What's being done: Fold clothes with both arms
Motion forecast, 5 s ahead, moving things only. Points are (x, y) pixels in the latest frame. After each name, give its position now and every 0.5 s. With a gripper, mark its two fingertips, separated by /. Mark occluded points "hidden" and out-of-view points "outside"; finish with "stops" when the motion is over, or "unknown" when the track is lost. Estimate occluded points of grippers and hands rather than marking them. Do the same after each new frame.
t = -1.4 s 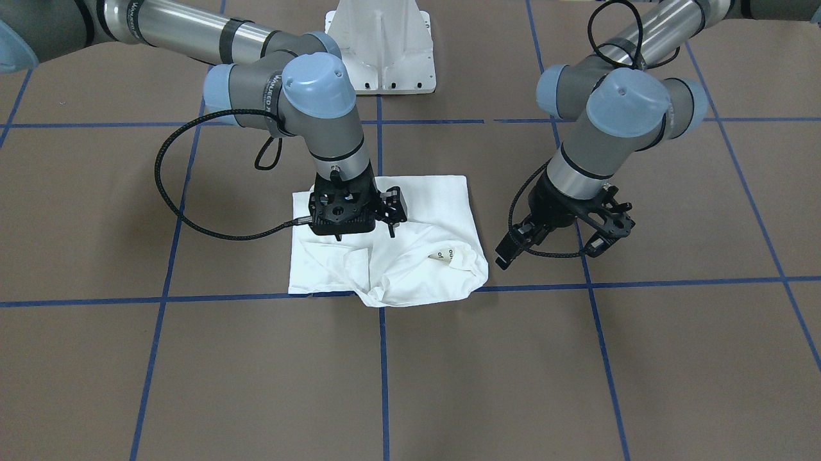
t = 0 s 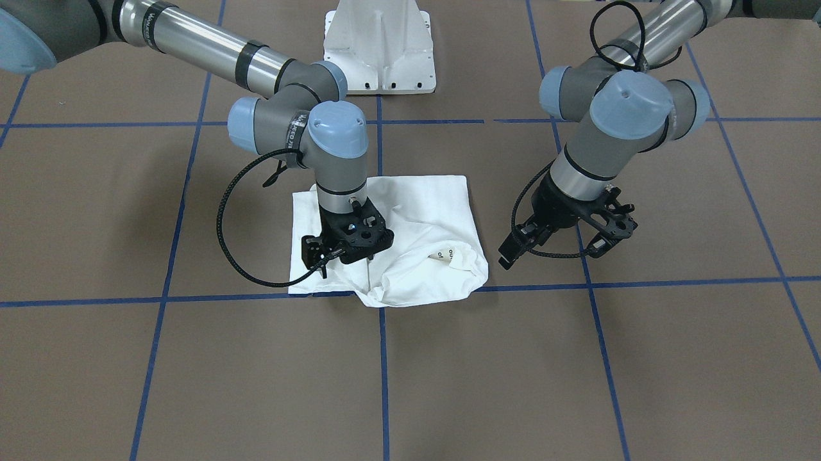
robot's left gripper: (536, 244)/(504, 265) (530, 242)/(498, 263) (536, 229)/(501, 245) (636, 228)/(591, 232) (820, 229)/(757, 228) outside outside outside outside stops
robot's right gripper: (365, 260)/(323, 276) (299, 301)/(251, 320) (236, 322)/(179, 344) (80, 326)/(10, 349) outside outside outside outside outside outside outside

